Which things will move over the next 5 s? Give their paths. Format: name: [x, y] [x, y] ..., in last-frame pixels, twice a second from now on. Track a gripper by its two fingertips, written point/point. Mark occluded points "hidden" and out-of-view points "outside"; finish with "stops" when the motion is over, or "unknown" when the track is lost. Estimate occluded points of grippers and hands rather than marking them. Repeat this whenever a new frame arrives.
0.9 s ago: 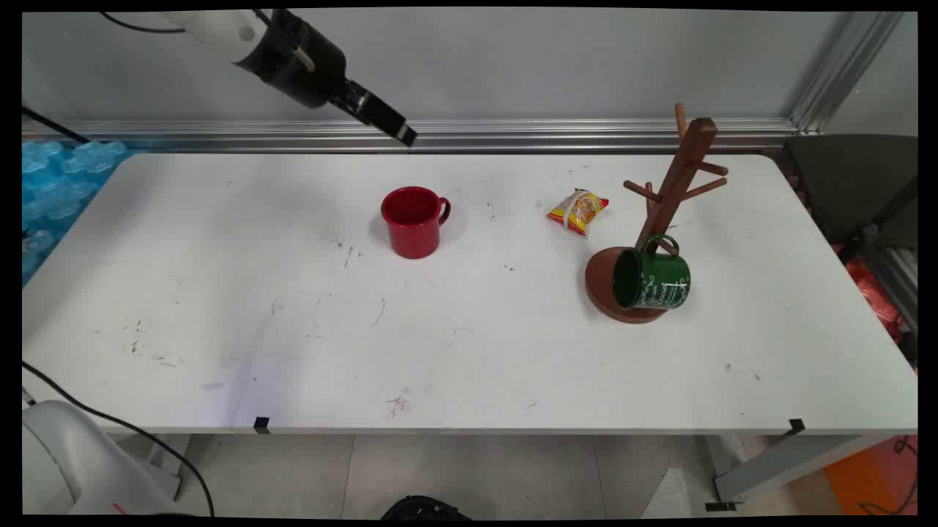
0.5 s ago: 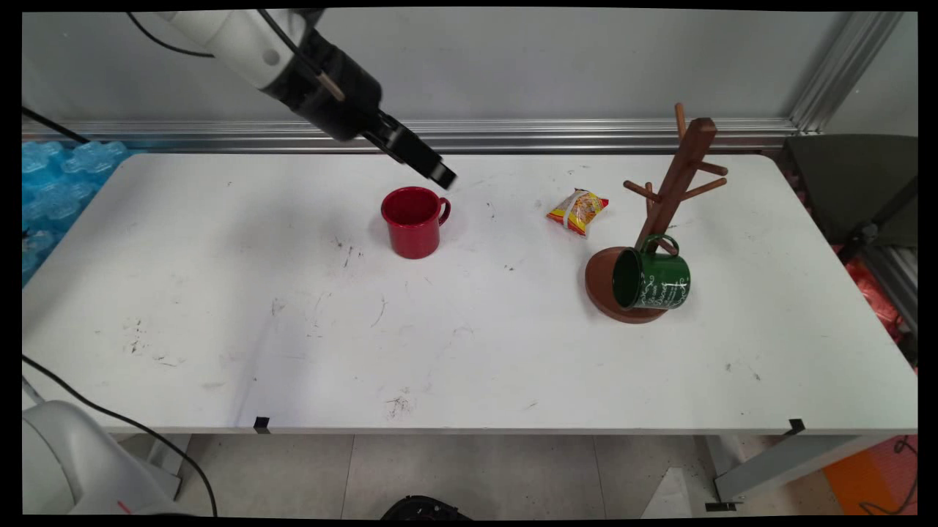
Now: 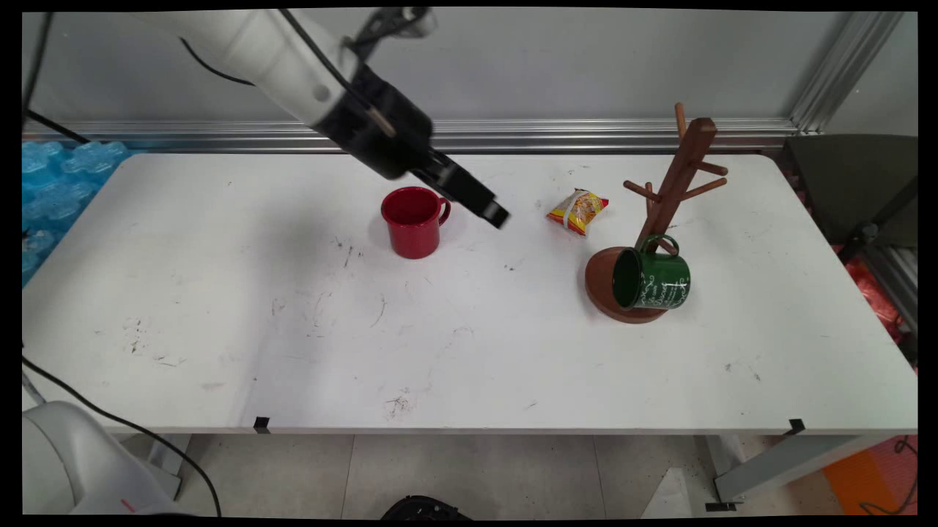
green mug with white lettering: [652, 277] [652, 277] [652, 277] [652, 277] [652, 277] [652, 277] [652, 277] [653, 277] [660, 278] [663, 278] [673, 284]
robot gripper: [503, 221]/[490, 203] [566, 253]/[544, 232] [604, 269]/[580, 248] [633, 284]/[606, 261] [656, 295]/[629, 270] [673, 301]/[643, 276] [687, 305]/[657, 280] [691, 301]/[662, 279] [680, 291]/[676, 287] [685, 290]/[681, 287] [694, 297]/[689, 294]

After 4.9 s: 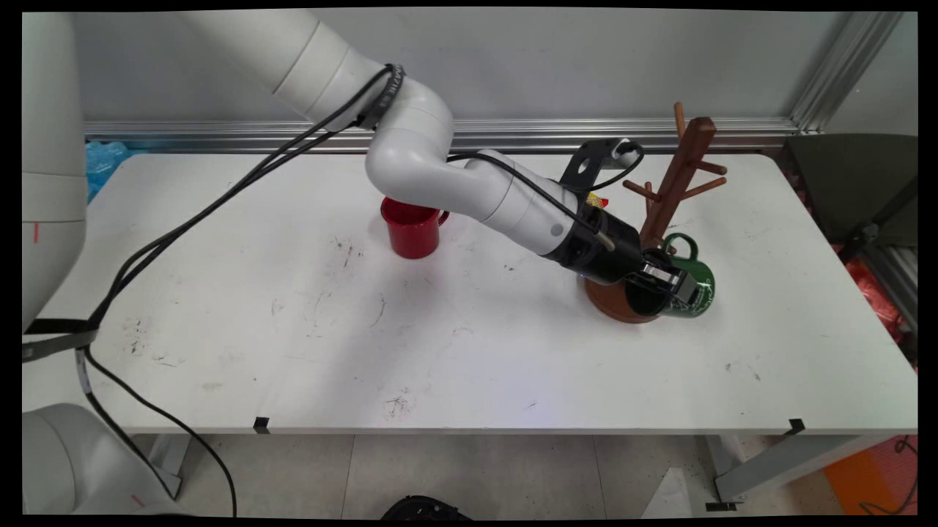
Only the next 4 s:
green mug with white lettering: [671, 283] [680, 293] [641, 297] [600, 294] [559, 274] [509, 264] [466, 267] [436, 273] [410, 278]
robot gripper: [692, 296]/[687, 293] [702, 307]/[698, 304] [661, 316]/[657, 312] [619, 319]/[616, 315] [576, 301]/[574, 297] [520, 293]/[518, 289] [475, 297]/[473, 292] [446, 302]/[445, 296] [422, 306]/[421, 300]

